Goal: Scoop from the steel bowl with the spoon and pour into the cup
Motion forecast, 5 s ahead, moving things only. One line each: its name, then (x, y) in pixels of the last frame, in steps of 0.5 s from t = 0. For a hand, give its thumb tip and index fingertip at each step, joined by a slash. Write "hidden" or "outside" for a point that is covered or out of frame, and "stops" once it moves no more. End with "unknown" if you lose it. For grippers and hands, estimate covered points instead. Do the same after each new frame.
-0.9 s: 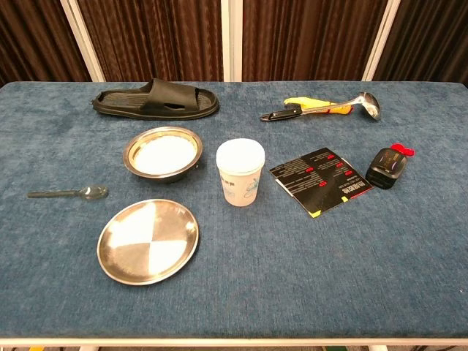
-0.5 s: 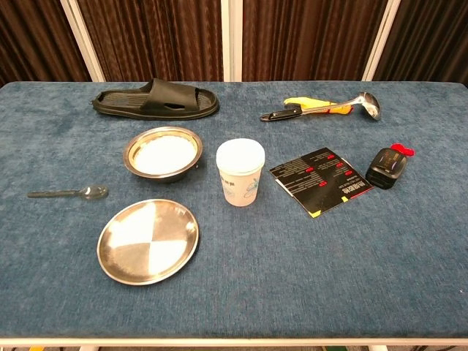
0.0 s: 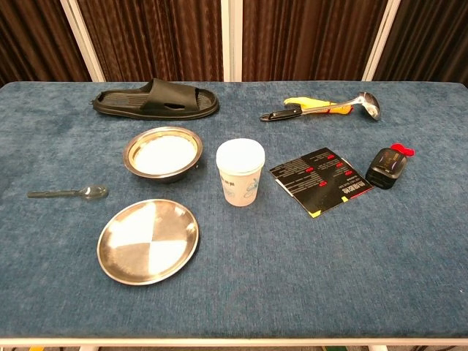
clear plastic spoon: (72, 193) (72, 193) (72, 193) (72, 193) (72, 193) (72, 193) (73, 176) (98, 132) (129, 127) (142, 138) (146, 142)
left robot hand: outside outside (45, 197)/(54, 179) (49, 202)/(54, 187) (53, 198)/(55, 189) (53, 197)/(55, 189) (50, 176)/(54, 168) (75, 127)/(78, 120) (108, 116)/(112, 110) (123, 129)/(127, 123) (124, 135)/(128, 129)

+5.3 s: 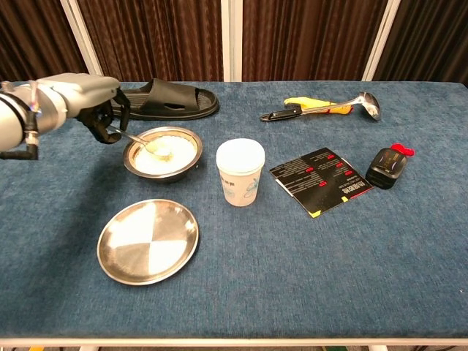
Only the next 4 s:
clear plastic spoon: (144, 143) (143, 129) (173, 117) (202, 126) (213, 129) (217, 128) (220, 121) (171, 142) (147, 213)
left robot hand: (120, 136)/(123, 129) (118, 127)/(121, 121) (148, 113)/(152, 106) (179, 116)/(182, 109) (192, 111)/(196, 103) (197, 106)/(203, 97) (197, 101)/(203, 93) (143, 130)/(147, 122) (121, 203)/(126, 194)

